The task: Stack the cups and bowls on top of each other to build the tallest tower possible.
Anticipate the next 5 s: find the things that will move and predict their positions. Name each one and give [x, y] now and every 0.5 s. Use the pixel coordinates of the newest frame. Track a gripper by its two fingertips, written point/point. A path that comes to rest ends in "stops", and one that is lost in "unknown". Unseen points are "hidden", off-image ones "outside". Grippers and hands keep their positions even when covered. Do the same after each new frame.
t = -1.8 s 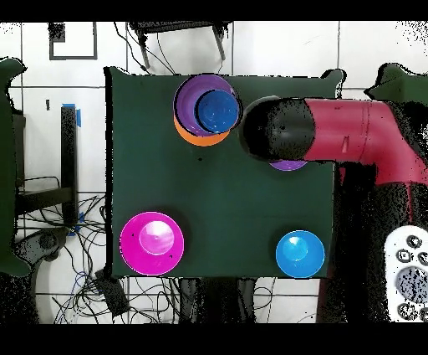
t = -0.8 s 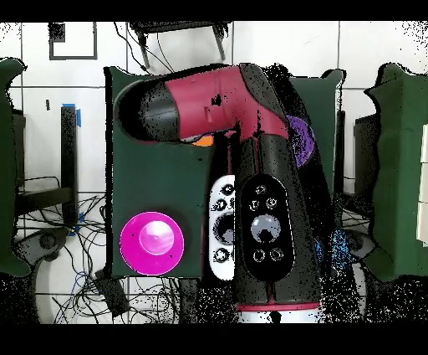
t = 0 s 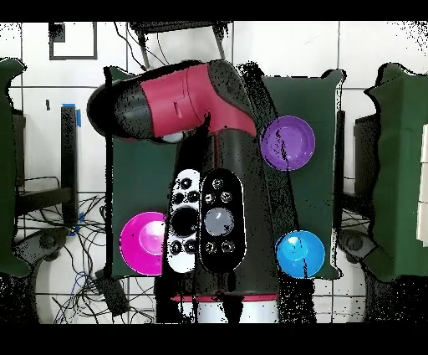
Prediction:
gripper: [203, 104]/[203, 104] [211, 111]/[211, 111] [209, 112]/[209, 112] [205, 108]/[205, 108] [203, 106]/[203, 106] [205, 110]/[205, 110] [202, 113]/[202, 113] [204, 114]/[204, 114] [208, 110]/[208, 110] [206, 111]/[206, 111] [202, 111]/[202, 111]

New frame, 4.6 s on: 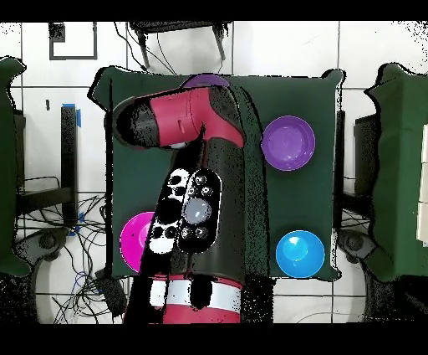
gripper: [205, 111]/[205, 111] [202, 111]/[202, 111] [202, 111]/[202, 111] [204, 112]/[204, 112] [204, 111]/[204, 111] [204, 111]/[204, 111] [203, 111]/[203, 111] [203, 109]/[203, 109] [207, 104]/[207, 104] [199, 101]/[215, 102] [198, 101]/[214, 102]

